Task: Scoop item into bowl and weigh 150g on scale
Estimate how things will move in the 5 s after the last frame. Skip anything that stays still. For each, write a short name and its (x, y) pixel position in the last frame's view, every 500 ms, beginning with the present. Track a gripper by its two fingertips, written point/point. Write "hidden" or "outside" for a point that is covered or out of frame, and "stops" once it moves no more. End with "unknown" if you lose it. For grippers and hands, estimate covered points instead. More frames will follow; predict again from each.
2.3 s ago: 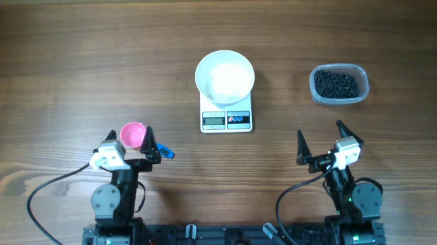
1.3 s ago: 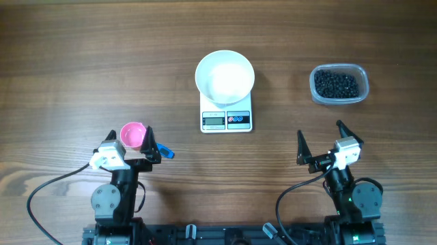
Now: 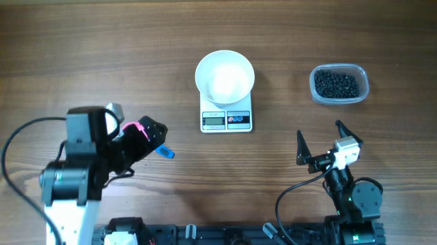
pink scoop with blue handle: (143, 140) (143, 140) (143, 140) (143, 140) (145, 134) (150, 117) (153, 102) (152, 89) (151, 77) (153, 72) (157, 73)
robot's left gripper: (140, 148)/(166, 128) (149, 157)/(172, 136) (150, 152)/(170, 134) (150, 151)/(163, 140) (154, 146)/(160, 141) (155, 136)/(155, 136) (180, 115)/(180, 115) (172, 98)/(172, 98) (179, 79)/(179, 79) (177, 75)/(177, 75) (183, 76)/(183, 76)
robot's right gripper: (299, 131)/(336, 121) (299, 131)/(336, 121) (299, 131)/(336, 121) (299, 131)/(336, 121) (299, 131)/(336, 121) (299, 131)/(336, 121) (293, 136)/(323, 119) (294, 111)/(307, 93) (207, 91)/(207, 98) (190, 86)/(190, 94) (190, 89)/(190, 95)

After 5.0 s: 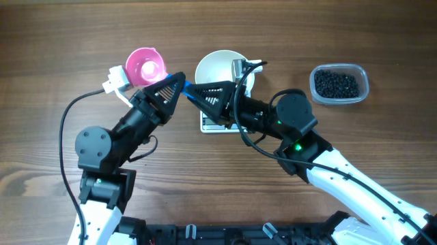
pink scoop with blue handle: (157, 73) (163, 73) (161, 73) (161, 73) (169, 68) (211, 65) (262, 62) (300, 53) (317, 43) (318, 41) (319, 39)
robot's left gripper: (183, 76)/(183, 76) (188, 77)/(188, 77) (186, 76)/(186, 76) (186, 76)/(186, 76) (186, 80)/(186, 71) (190, 100)/(200, 89) (187, 101)/(201, 93) (149, 89)/(183, 76) (179, 124)/(214, 118) (191, 126)/(224, 123) (201, 121)/(232, 122)
robot's right gripper: (190, 89)/(190, 95) (189, 91)/(190, 95) (190, 90)/(190, 93) (191, 89)/(191, 91) (193, 88)/(193, 89) (254, 74)/(255, 75) (292, 81)/(295, 82) (303, 70)/(305, 70) (334, 48)/(337, 49) (328, 55)/(331, 56) (327, 53)/(330, 53)

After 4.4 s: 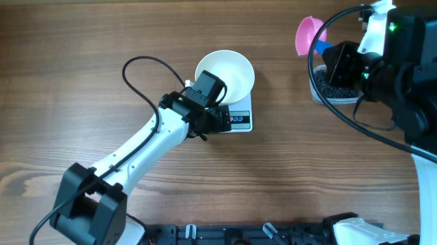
pink scoop with blue handle: (318, 41) (319, 40) (321, 38) (321, 38) (321, 38) stops
robot's left gripper: (192, 126)/(225, 122) (197, 119)/(227, 119) (197, 122)/(228, 118) (194, 123)/(225, 123) (197, 117)/(229, 116) stops
robot's right gripper: (327, 54)/(329, 55) (329, 54)/(332, 54) (327, 50)/(330, 50) (327, 50)/(330, 50) stops

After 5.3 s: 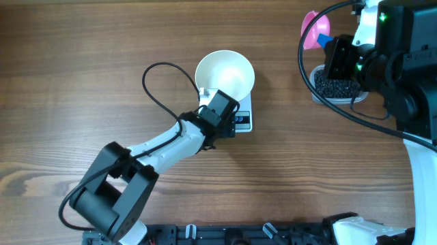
pink scoop with blue handle: (322, 35) (318, 38) (320, 6) hidden hidden hidden (401, 25) (385, 18) (383, 20) (382, 21) (373, 44)
robot's left gripper: (196, 121)/(227, 122) (160, 109)/(198, 108) (123, 127)/(160, 116) (129, 127)/(165, 116) (132, 127)/(168, 117) (132, 128)/(168, 117) (149, 118)/(184, 111) (172, 111)/(204, 125) (176, 107)/(209, 120) stops
robot's right gripper: (328, 47)/(331, 47) (325, 49)/(327, 49) (329, 17)/(332, 17) outside outside (358, 29)/(361, 29) (406, 34)/(409, 34) (394, 28)/(397, 28) (392, 29)/(395, 29) (391, 31)/(394, 31) (391, 37)/(394, 37)

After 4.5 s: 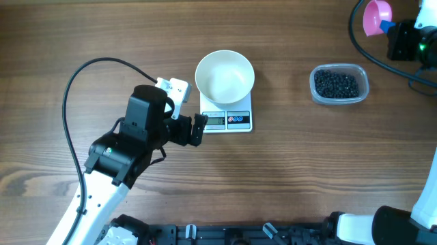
pink scoop with blue handle: (382, 21) (373, 44) (364, 68) (357, 79) (346, 81) (343, 83) stops
robot's right gripper: (391, 31)/(394, 31) (391, 37)/(394, 37) (369, 70)/(371, 71) (366, 78)/(369, 78) (344, 83)/(347, 83) (348, 87)/(350, 87) stops

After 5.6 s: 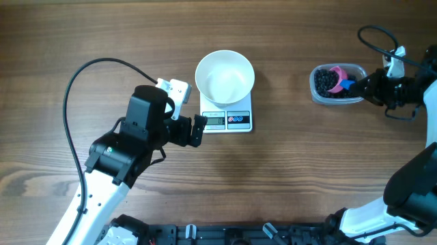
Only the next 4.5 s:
pink scoop with blue handle: (343, 81) (351, 78) (358, 72) (330, 56) (276, 62) (239, 63) (237, 56) (241, 54) (318, 64) (352, 78)
robot's right gripper: (351, 88)/(352, 89) (366, 87)/(367, 88) (376, 85)/(376, 86) (365, 72)/(365, 73) (287, 69)/(287, 69) (253, 67)/(255, 66) (253, 70)/(255, 69) (254, 67)/(255, 66) (350, 75)/(352, 75) (351, 90)/(353, 90)

